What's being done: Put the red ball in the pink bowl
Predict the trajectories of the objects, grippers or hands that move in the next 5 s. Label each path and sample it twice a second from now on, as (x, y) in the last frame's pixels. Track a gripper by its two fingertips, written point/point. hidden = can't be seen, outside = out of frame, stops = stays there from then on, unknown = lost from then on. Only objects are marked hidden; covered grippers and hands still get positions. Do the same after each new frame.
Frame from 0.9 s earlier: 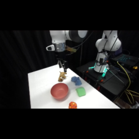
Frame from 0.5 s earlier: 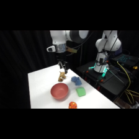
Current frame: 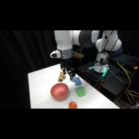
red ball with yellow spots: (73, 106) (73, 106) (73, 106) (73, 106) (73, 106) (73, 106) (72, 106) (67, 97) (61, 87) (56, 81) (56, 84)
gripper: (65, 74)/(71, 79) (66, 83)/(74, 89) (68, 92)/(77, 99) (69, 97)/(78, 105) (72, 101)/(81, 109) (74, 105)/(77, 108) (75, 106)/(75, 106) (70, 95)/(70, 95) (62, 83)/(62, 84) (58, 79)/(59, 79) (59, 83)/(59, 83)

